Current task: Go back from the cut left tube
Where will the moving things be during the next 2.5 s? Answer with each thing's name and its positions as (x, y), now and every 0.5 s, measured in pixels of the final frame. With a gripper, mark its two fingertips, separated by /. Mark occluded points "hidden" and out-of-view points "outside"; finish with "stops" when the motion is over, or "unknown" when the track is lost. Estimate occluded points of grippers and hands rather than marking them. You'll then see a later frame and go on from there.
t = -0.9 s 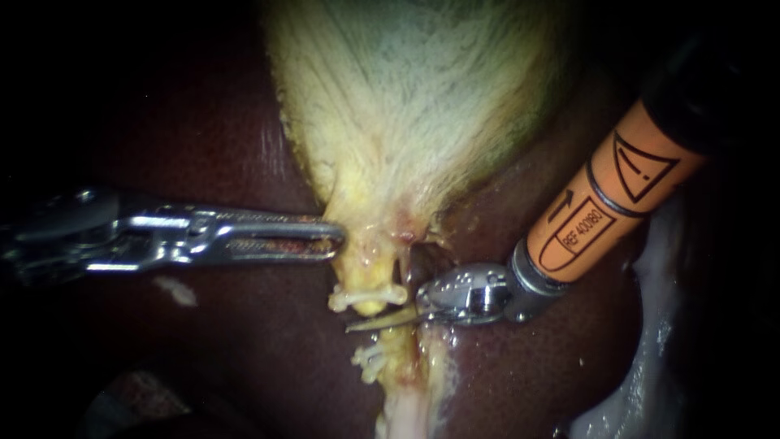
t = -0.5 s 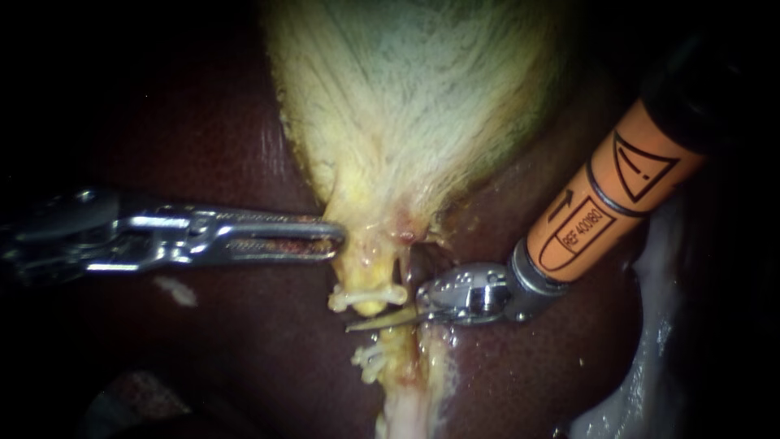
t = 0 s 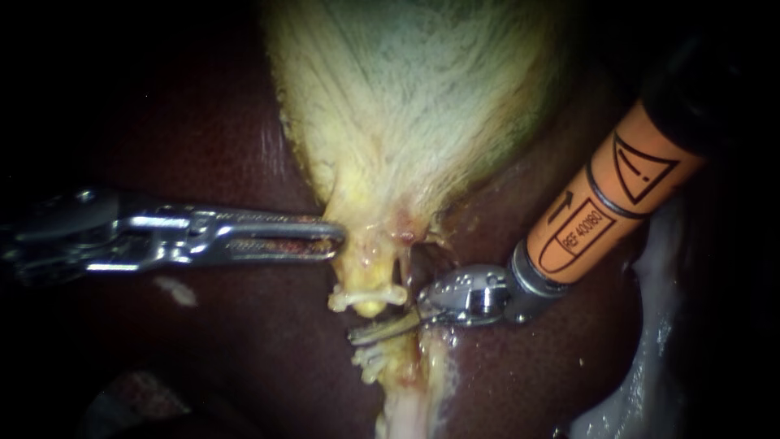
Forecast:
left gripper: (345, 232)/(338, 251) (345, 232)/(338, 251) (344, 229)/(335, 250) (358, 234)/(349, 254) (372, 238)/(362, 258) (386, 243)/(375, 262)
right gripper: (349, 334)/(353, 344) (346, 321)/(361, 366) (399, 323)/(420, 376) (433, 297)/(459, 350) (468, 271)/(498, 325) (503, 245)/(536, 300)

